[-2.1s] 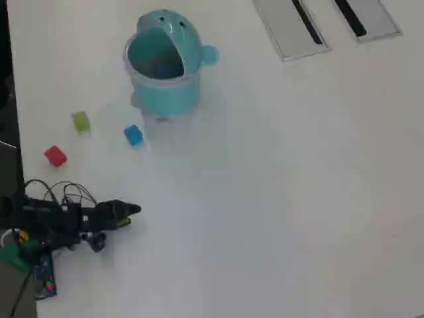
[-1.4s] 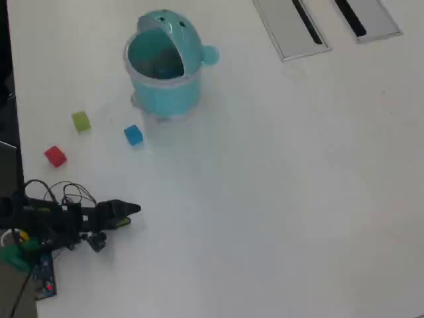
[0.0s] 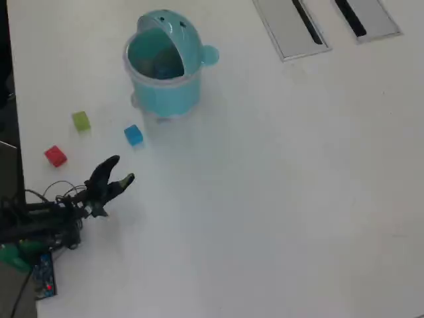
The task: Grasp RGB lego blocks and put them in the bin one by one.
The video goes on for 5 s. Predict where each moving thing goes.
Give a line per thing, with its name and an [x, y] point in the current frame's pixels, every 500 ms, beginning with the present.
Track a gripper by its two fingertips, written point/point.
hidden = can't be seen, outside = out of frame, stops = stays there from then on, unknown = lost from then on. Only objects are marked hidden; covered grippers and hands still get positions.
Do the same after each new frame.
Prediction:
red lego block: [56, 156] [56, 156] [56, 156] hidden [56, 156] [56, 156] [56, 156] [57, 132] [58, 102] [78, 77] [119, 40]
gripper: [122, 158]/[130, 171] [99, 140]/[113, 151] [63, 127]/[81, 132] [46, 137]/[63, 137] [44, 152]/[59, 147] [41, 157]/[55, 150] [47, 159]/[60, 153] [44, 146]/[54, 142] [47, 99]/[59, 99] [70, 73]/[81, 75] [114, 34]/[124, 37]

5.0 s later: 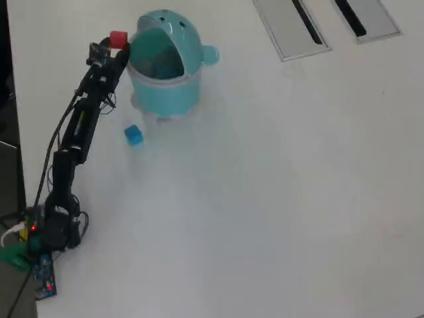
red lego block: [119, 40] [146, 48] hidden [154, 77] stops
gripper: [114, 34]/[124, 37] [143, 43]/[152, 48] [134, 37]/[147, 43] [118, 45]/[133, 51] [79, 43]/[95, 48] [59, 43]/[77, 47] [52, 60]/[71, 62] [28, 69]/[47, 68] [15, 80]/[33, 77] [25, 106]/[42, 102] [45, 109]/[61, 106]

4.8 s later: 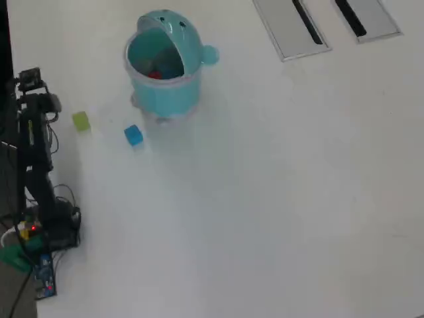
green lego block: [81, 121] [81, 121] [81, 121] [81, 121] hidden [83, 117] [88, 105] [97, 68] [106, 39] [127, 37] hidden
gripper: [36, 108]/[53, 104] [51, 106]/[67, 103] [59, 108]/[74, 105] [66, 114]/[81, 110] [73, 118]/[85, 115] [81, 118]/[90, 117] [80, 99]/[91, 100] [95, 62]/[106, 64] [102, 27]/[114, 30] [122, 29]/[132, 33] [119, 21]/[134, 26]

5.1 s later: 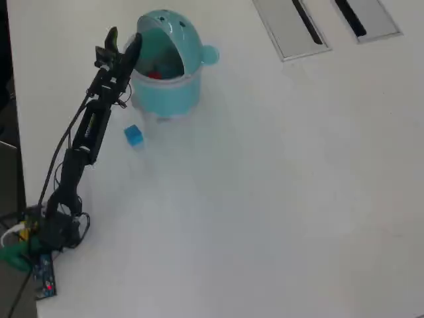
blue lego block: [133, 135] [133, 135] [133, 135] [133, 135] [133, 135] [133, 135] hidden [134, 134] [128, 116] [117, 78] [115, 50]
gripper: [119, 21]/[134, 27] [109, 43]/[126, 48] [106, 80]/[122, 85] [114, 108]/[128, 112] [120, 123]/[134, 125] [124, 128]/[137, 128] [128, 130]/[141, 130] [131, 136]/[140, 136] [128, 124]/[137, 124] [112, 68]/[123, 72] [110, 37]/[121, 41]

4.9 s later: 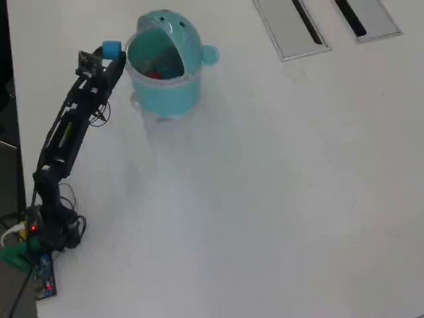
blue lego block: [112, 50] [129, 46] [140, 54] hidden hidden hidden hidden hidden hidden hidden hidden
gripper: [108, 41]/[119, 44] [125, 39]/[136, 43] [137, 46]/[148, 50] [131, 47]/[146, 52] [123, 57]/[138, 63] [125, 70]/[140, 81] [115, 101]/[130, 115] [132, 134]/[143, 149] [139, 164]/[147, 179] [140, 184]/[143, 197] [143, 192]/[143, 204]

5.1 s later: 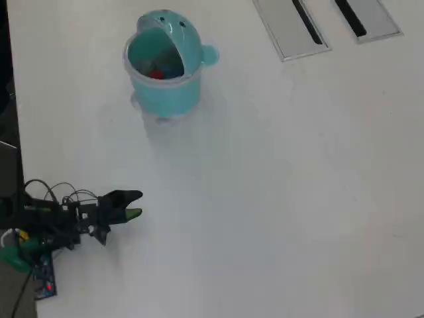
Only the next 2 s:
gripper: [144, 195]/[142, 206] [141, 204]/[135, 215] [139, 209]/[131, 217] stops

